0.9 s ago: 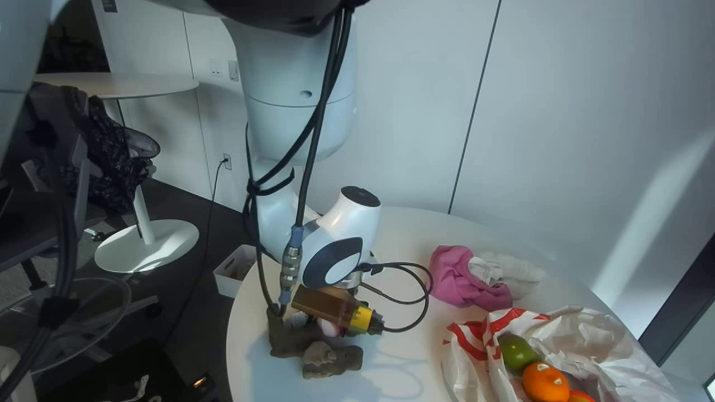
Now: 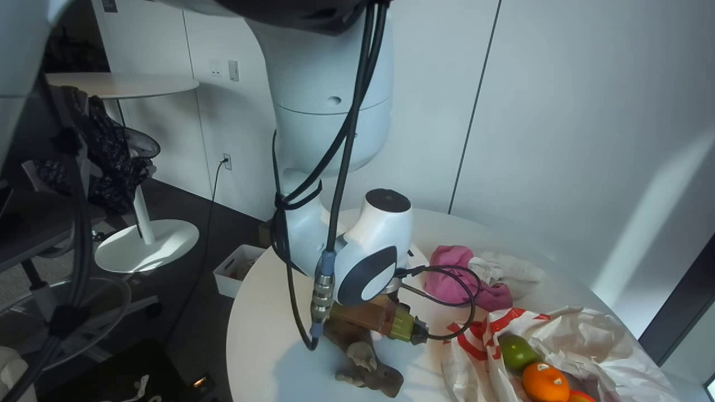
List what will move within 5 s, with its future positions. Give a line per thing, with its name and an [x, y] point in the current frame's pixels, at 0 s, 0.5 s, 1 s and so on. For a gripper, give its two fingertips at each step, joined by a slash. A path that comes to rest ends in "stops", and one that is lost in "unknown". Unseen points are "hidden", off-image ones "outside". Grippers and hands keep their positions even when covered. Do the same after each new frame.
brown plush animal: [362, 358] [417, 363] [451, 355] [489, 338] [529, 335] [558, 360] [573, 392] [549, 397] [544, 395] [545, 395] [536, 393]
gripper: [377, 327]/[370, 325] [446, 327]/[438, 324] [472, 323]/[465, 319] [513, 299]/[504, 295] [552, 282]/[543, 278] [585, 306]/[575, 301] [622, 362]/[610, 355] [599, 384]/[586, 375] [613, 384]/[569, 352] [597, 391]/[574, 373] [571, 377]/[563, 369]

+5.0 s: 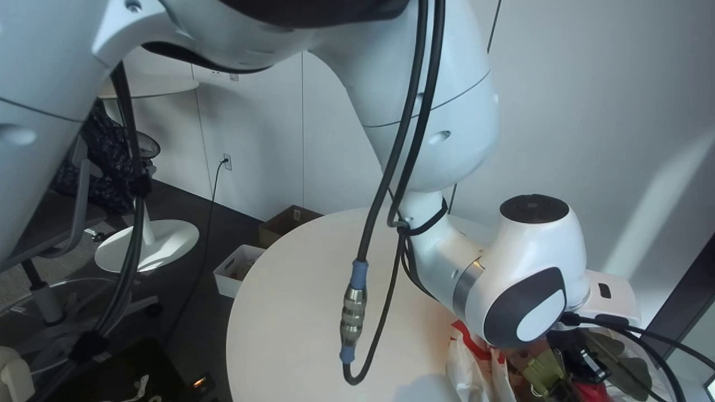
brown plush animal: [536, 393] [547, 391] [540, 397] hidden hidden hidden hidden [552, 369] [555, 367] [553, 366] [546, 368]
gripper: [571, 377]/[563, 369] [588, 388]/[578, 381] outside/[540, 397] [546, 401]/[537, 396] outside/[519, 394] [539, 370]/[494, 344] [496, 348]/[453, 318] [518, 370]/[473, 338] [526, 386]/[481, 354] [513, 388]/[487, 368] [499, 392]/[493, 385]

